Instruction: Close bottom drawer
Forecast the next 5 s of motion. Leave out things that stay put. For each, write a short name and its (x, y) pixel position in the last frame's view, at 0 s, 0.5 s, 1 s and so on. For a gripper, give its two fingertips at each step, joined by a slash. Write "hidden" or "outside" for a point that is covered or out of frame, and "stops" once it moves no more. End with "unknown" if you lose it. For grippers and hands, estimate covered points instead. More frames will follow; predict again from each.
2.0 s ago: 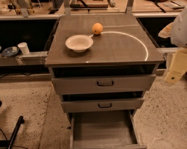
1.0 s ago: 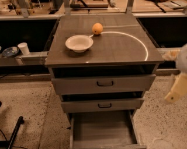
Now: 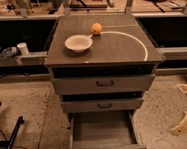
robot gripper with yellow fingers: (174, 86)/(169, 132) (160, 96)/(158, 138) (155, 101)/(154, 142) (153, 107)/(152, 144) (151, 116)/(151, 147) (149, 122)/(148, 148) (146, 124)/(143, 148) (141, 126)/(139, 148) (131, 130)/(132, 148) (129, 143)/(128, 148) (129, 148)/(128, 148)

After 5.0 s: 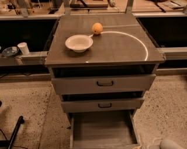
gray drawer with black handle: (104, 132) (104, 132) (104, 132) (104, 132) (104, 132) (104, 131) (104, 129) (103, 127) (103, 126) (102, 120) (102, 118)
robot gripper with yellow fingers: (129, 148)/(128, 148) outside outside outside outside outside (116, 145)/(115, 147) (113, 140)/(112, 142) (112, 138)/(111, 140) (114, 129)/(112, 147) (115, 126)/(113, 148)

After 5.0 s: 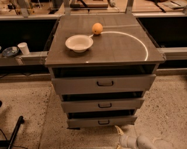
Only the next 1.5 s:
robot gripper with yellow fingers: (115, 126)/(113, 148) (112, 128)/(111, 146) (111, 127)/(110, 139) (114, 120)/(111, 141)

